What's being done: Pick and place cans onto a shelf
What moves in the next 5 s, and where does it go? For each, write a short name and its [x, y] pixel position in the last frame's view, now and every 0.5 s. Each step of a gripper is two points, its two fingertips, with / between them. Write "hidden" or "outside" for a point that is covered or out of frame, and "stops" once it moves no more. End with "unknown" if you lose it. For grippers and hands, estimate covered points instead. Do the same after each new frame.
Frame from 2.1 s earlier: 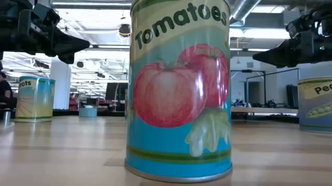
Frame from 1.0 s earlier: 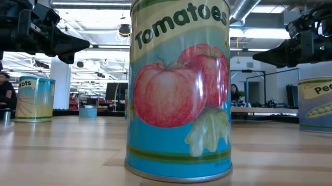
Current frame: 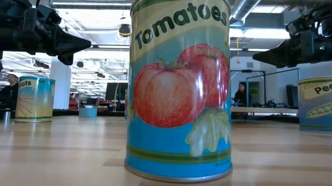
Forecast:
robot's left gripper: [90, 45]/[89, 45] [95, 26]/[95, 26] [118, 49]/[118, 49] [115, 70]/[115, 70] [132, 71]/[131, 71] [134, 85]/[133, 87] [133, 92]/[133, 92] [141, 67]/[141, 68] [165, 30]/[165, 30] [187, 44]/[187, 44] [203, 56]/[203, 56]

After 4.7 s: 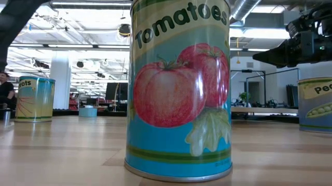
robot's left gripper: [192, 50]/[192, 50] [200, 62]/[200, 62] [196, 67]/[196, 67] [194, 68]/[194, 68] [193, 69]/[193, 69] [194, 69]/[194, 69] [195, 69]/[195, 69] [193, 70]/[194, 70] [193, 57]/[193, 57] [200, 49]/[200, 49] [164, 25]/[164, 25]

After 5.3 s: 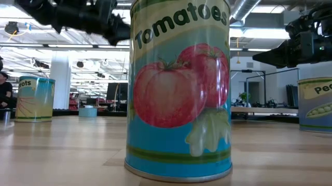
short light-blue patterned tin: [88, 112] [88, 112] [87, 112] [87, 112] [86, 112] [86, 112] [87, 112] [96, 110] [104, 104] [102, 95] [103, 116]
robot's left gripper: [140, 38]/[140, 38] [114, 78]/[114, 78] [98, 95]/[101, 95] [98, 111]/[101, 112] [99, 113]/[99, 113] [89, 101]/[91, 102] [88, 110]/[89, 112] [100, 106]/[100, 106] [102, 99]/[102, 99] [94, 86]/[94, 86] [97, 110]/[97, 110]

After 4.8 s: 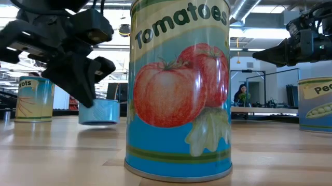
short light-blue patterned tin: [99, 112] [108, 121] [108, 121] [108, 121] [108, 121] [108, 121] [140, 120] hidden hidden [142, 85] hidden
robot's left gripper: [91, 105]/[91, 105] [102, 107]/[98, 107] [96, 83]/[87, 83] [117, 61]/[117, 61] [105, 88]/[95, 89] [97, 103]/[92, 105] [104, 114]/[104, 114] [131, 95]/[124, 99] [132, 113]/[130, 115] [129, 84]/[129, 84] [173, 13]/[173, 13]
robot's right gripper: [254, 55]/[253, 56] [254, 55]/[253, 56] [254, 57]/[253, 58] [254, 57]/[253, 58] [254, 57]/[253, 58] [254, 57]/[253, 58] [254, 54]/[254, 55] [255, 53]/[254, 54] [255, 53]/[254, 54] [256, 45]/[255, 47] [280, 8]/[278, 10]

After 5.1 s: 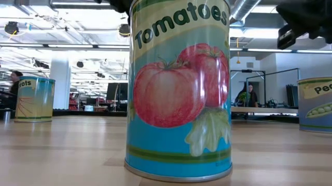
robot's left gripper: [178, 9]/[178, 9] outside outside outside outside outside outside outside outside [167, 11]/[167, 11] [165, 22]/[165, 21]
robot's right gripper: [281, 6]/[279, 8] [259, 19]/[257, 22] outside/[212, 7] outside outside outside outside outside outside [174, 10]/[174, 11] [180, 12]/[180, 12]

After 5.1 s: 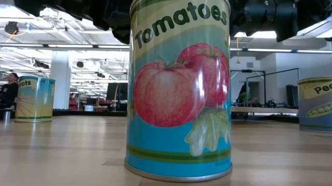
short light-blue patterned tin: hidden hidden hidden [248, 50] [239, 80] hidden hidden hidden hidden hidden hidden
robot's left gripper: [165, 24]/[164, 23] [161, 24]/[158, 17] [148, 30]/[143, 23] [135, 39]/[134, 39] [138, 49]/[138, 49] [138, 59]/[138, 59] [138, 61]/[138, 61] [138, 63]/[138, 63] [137, 65]/[137, 65] [141, 66]/[141, 66] [143, 63]/[143, 63]
robot's right gripper: [181, 13]/[181, 13] [183, 14]/[182, 14] [187, 9]/[186, 9] [258, 32]/[257, 32] [235, 71]/[235, 71] [212, 91]/[212, 91] [210, 96]/[210, 96] [209, 95]/[209, 94] [218, 71]/[217, 71] [212, 51]/[212, 51] [224, 38]/[224, 38]

